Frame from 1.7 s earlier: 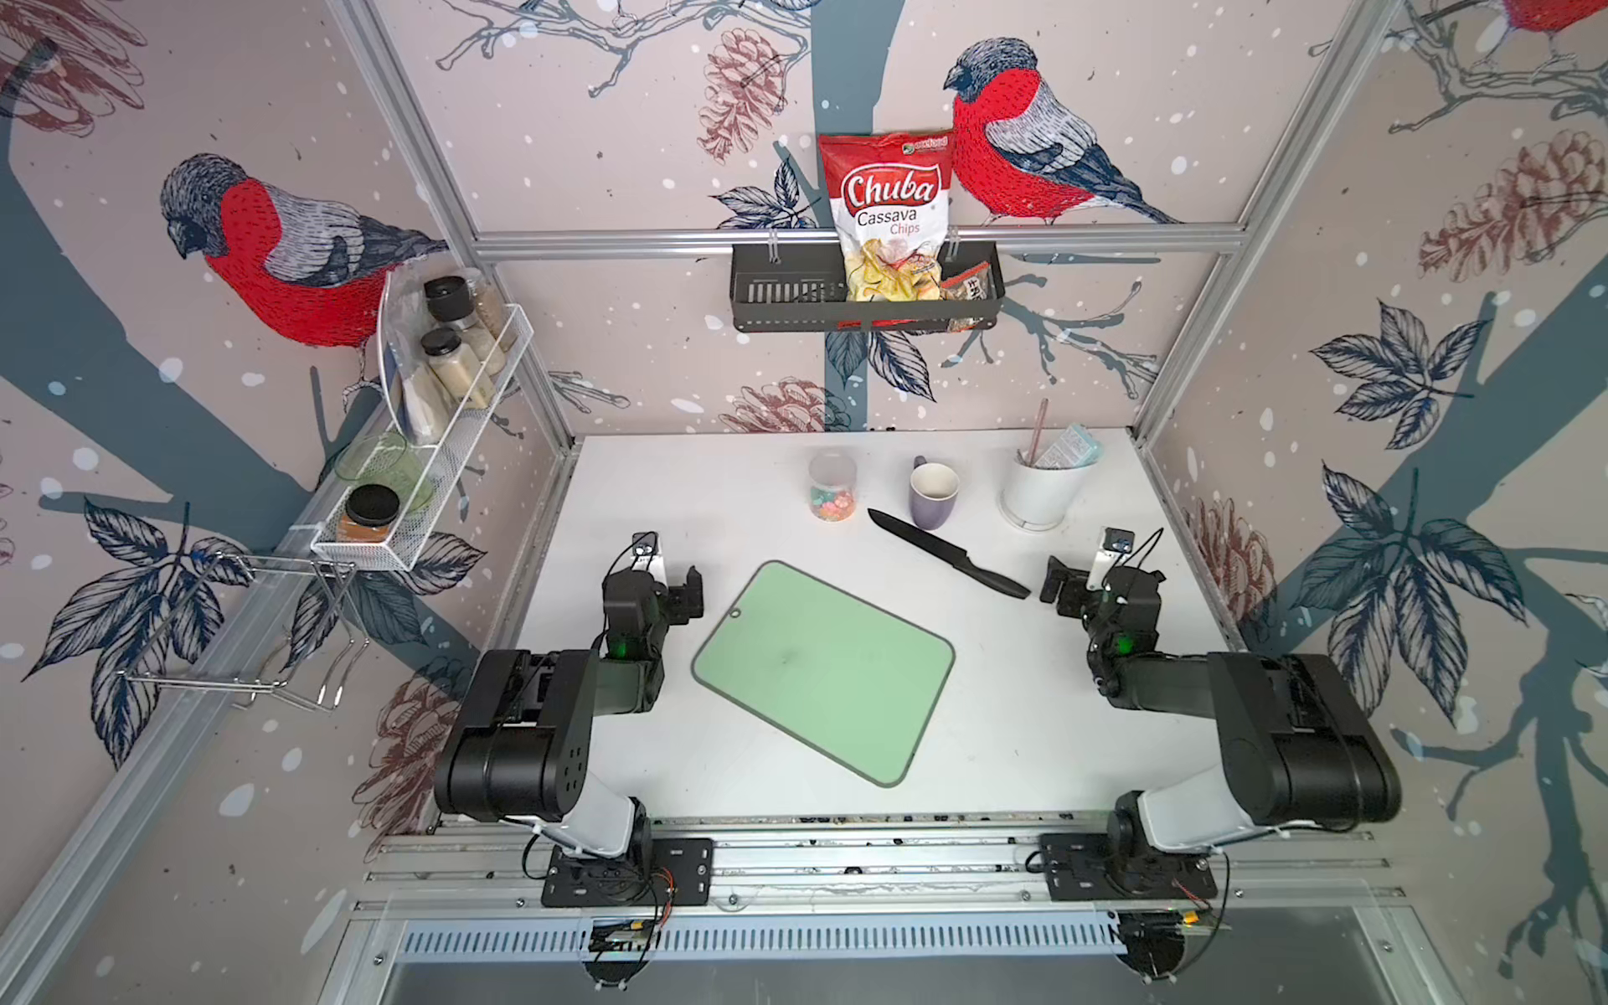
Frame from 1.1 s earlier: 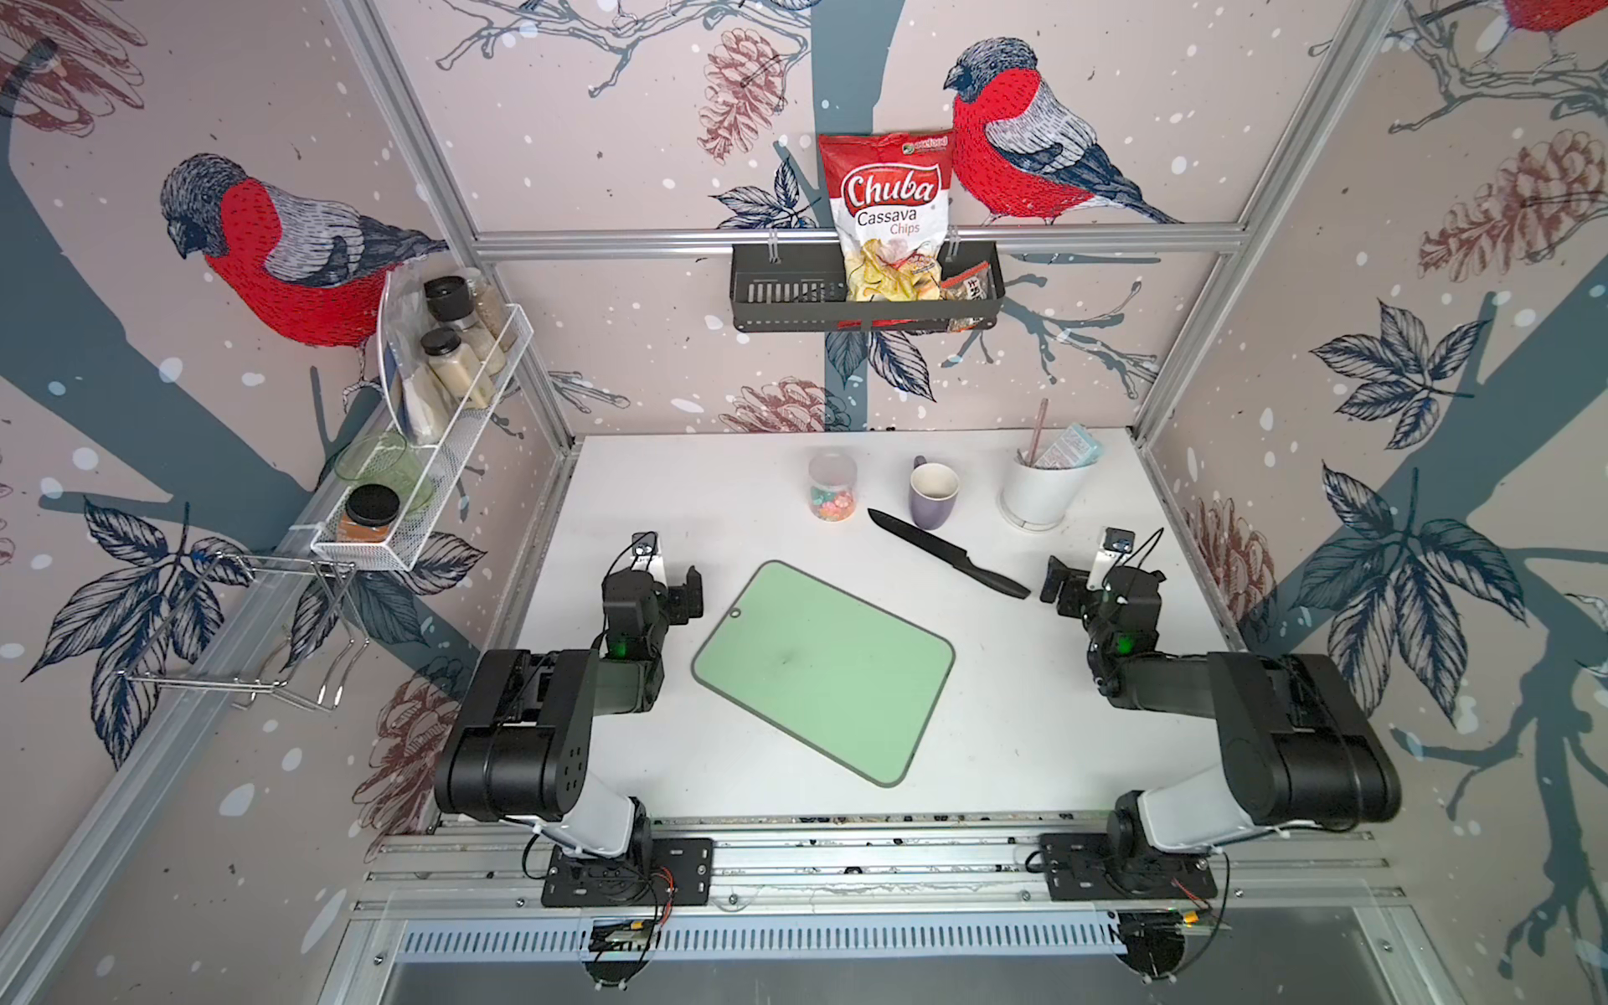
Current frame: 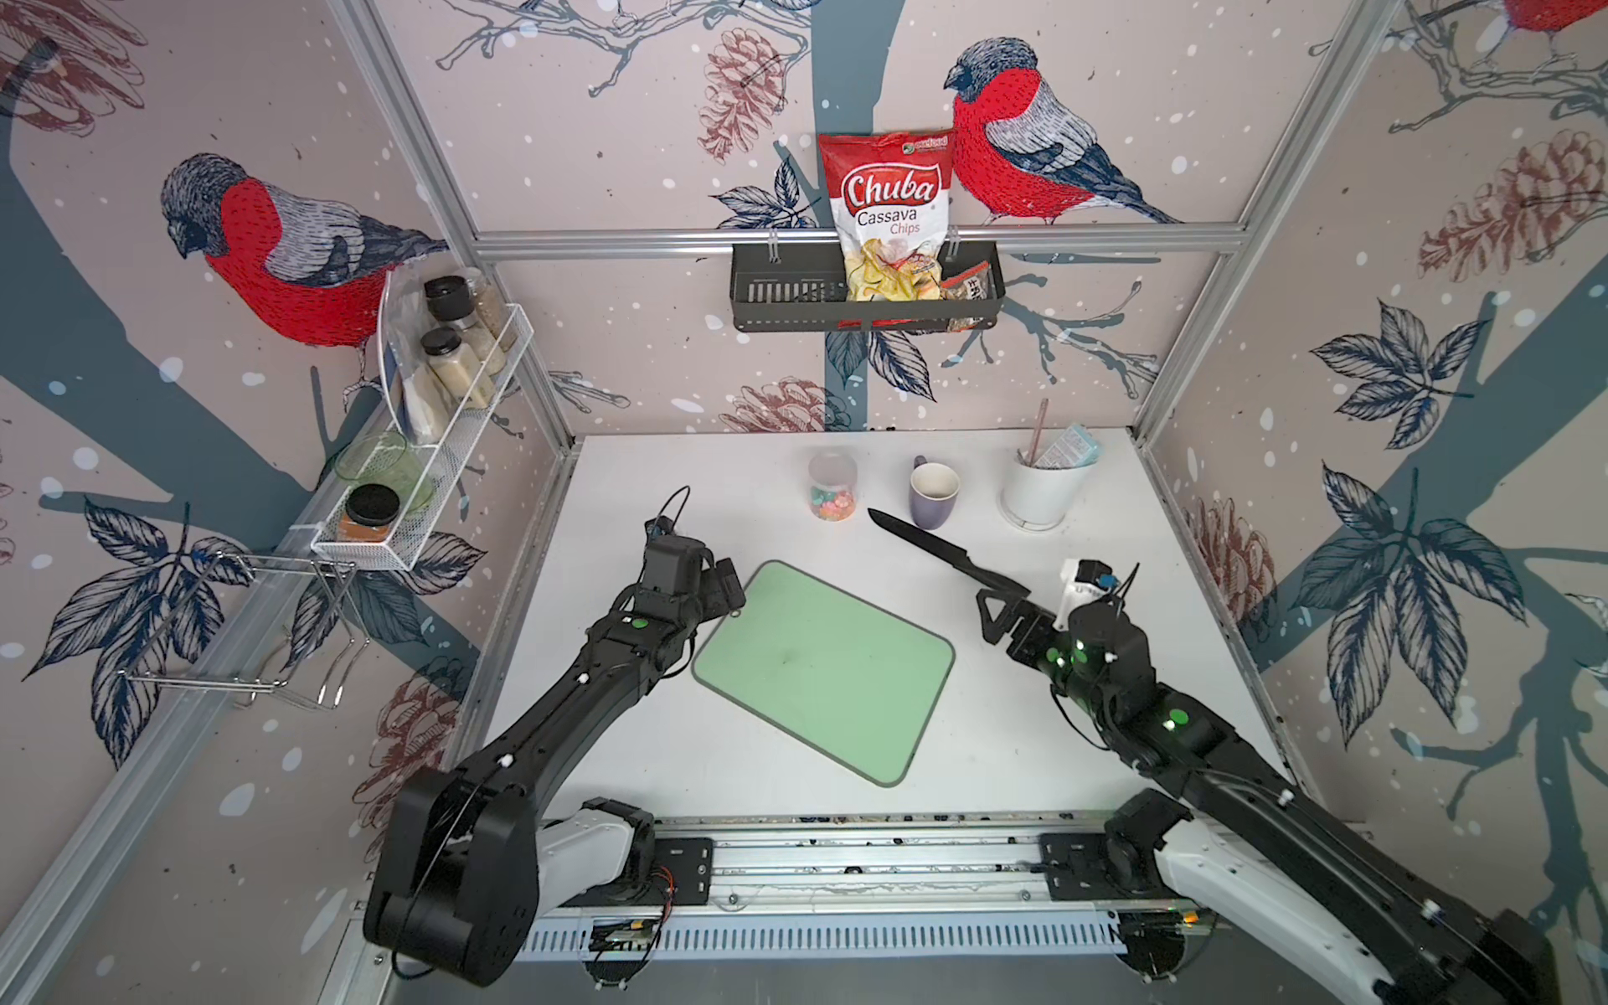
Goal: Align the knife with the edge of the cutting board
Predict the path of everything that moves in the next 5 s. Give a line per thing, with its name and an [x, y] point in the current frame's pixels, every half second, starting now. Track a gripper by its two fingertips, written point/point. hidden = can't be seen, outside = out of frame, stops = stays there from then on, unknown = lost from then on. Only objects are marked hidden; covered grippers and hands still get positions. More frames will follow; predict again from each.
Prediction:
green cutting board: [824, 668] [823, 665] [822, 662] [822, 658] [822, 658] [825, 637] [828, 615] stops
left gripper: [711, 575]/[739, 603] [723, 575]/[745, 600] [735, 575]/[752, 598] [746, 575]/[759, 595] [741, 585]/[754, 606] [742, 580]/[755, 601] [743, 574]/[756, 596] [734, 599]/[746, 621] [725, 620]/[738, 643] [724, 626]/[736, 649] [722, 631]/[734, 656]
right gripper: [980, 593]/[1035, 603] [953, 593]/[995, 593] [926, 593]/[955, 583] [900, 593]/[914, 573] [917, 676]/[930, 653] [907, 635]/[919, 613] [897, 594]/[909, 573] [938, 578]/[946, 558] [966, 576]/[974, 557] [957, 583]/[971, 569] [948, 590]/[968, 581]

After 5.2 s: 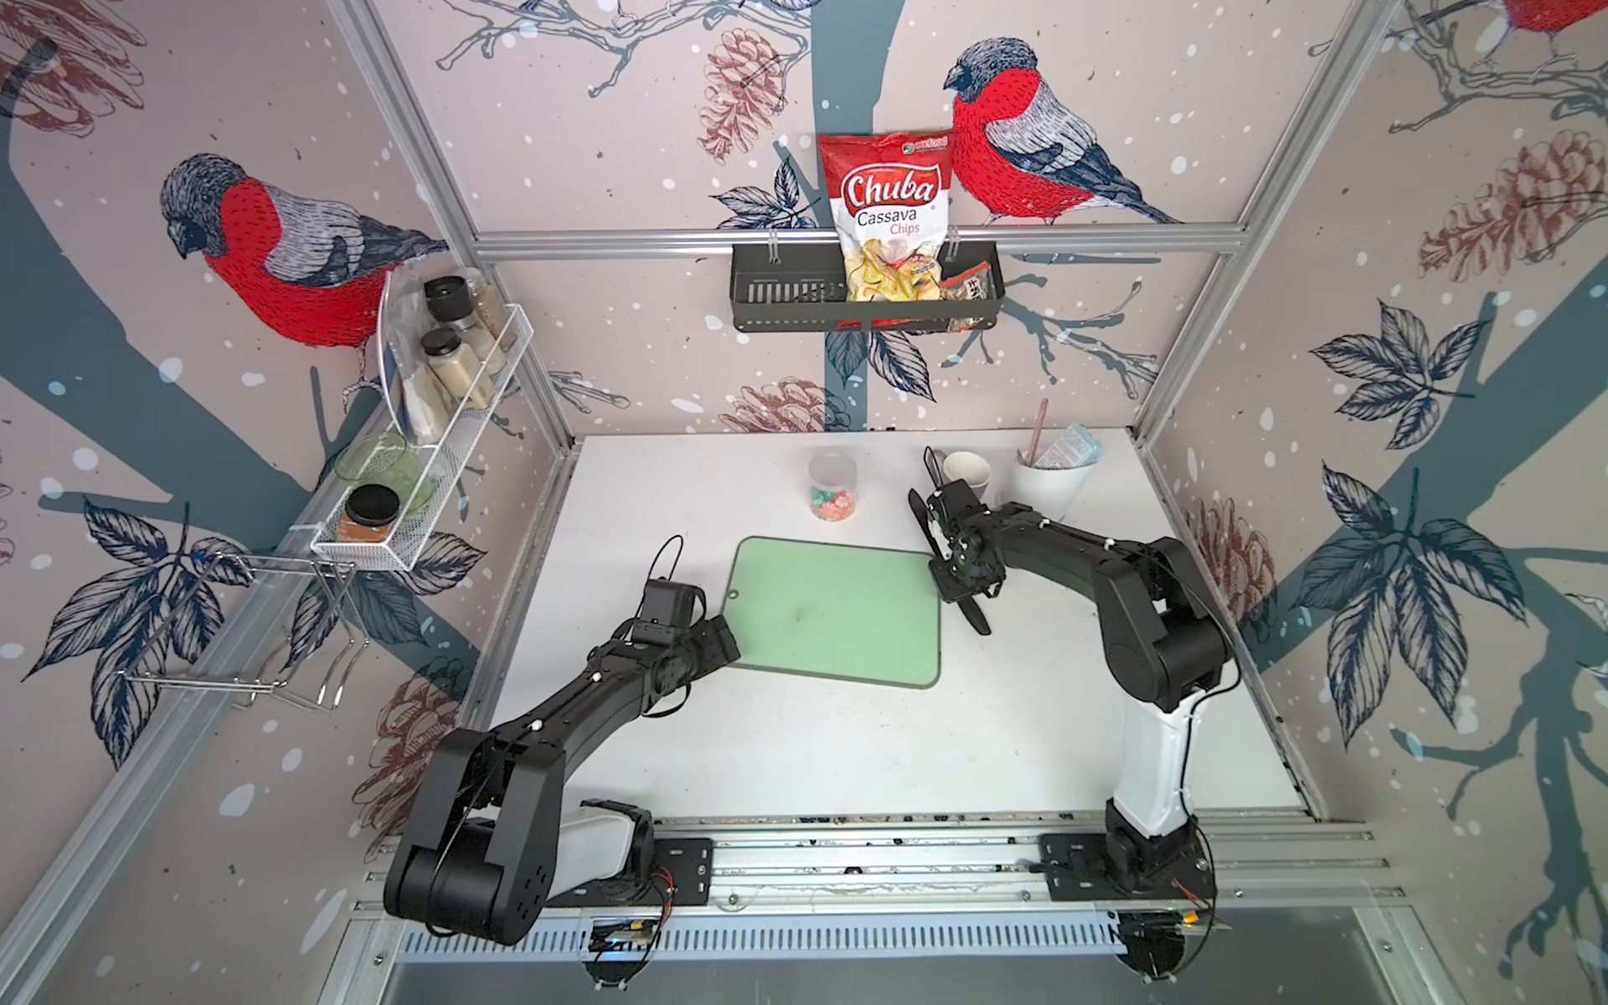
black knife: [947, 560] [942, 588] [937, 616] [932, 636] [927, 656] [922, 676] stops
left gripper: [721, 633]/[734, 658] [720, 633]/[734, 658] [719, 633]/[734, 658] [717, 634]/[732, 660] [715, 635]/[730, 662] [713, 636]/[729, 663] [713, 636]/[729, 663] [677, 616]/[712, 632] [617, 609]/[681, 601] [598, 602]/[672, 588] [607, 583]/[679, 573]
right gripper: [945, 593]/[967, 585] [932, 633]/[957, 627] [920, 673]/[947, 668] [904, 691]/[931, 683] [889, 709]/[915, 698] [874, 726]/[900, 714] [874, 724]/[900, 712] [917, 677]/[940, 651] [1049, 611]/[1097, 615] [1107, 580]/[1173, 607] [1088, 565]/[1155, 586]

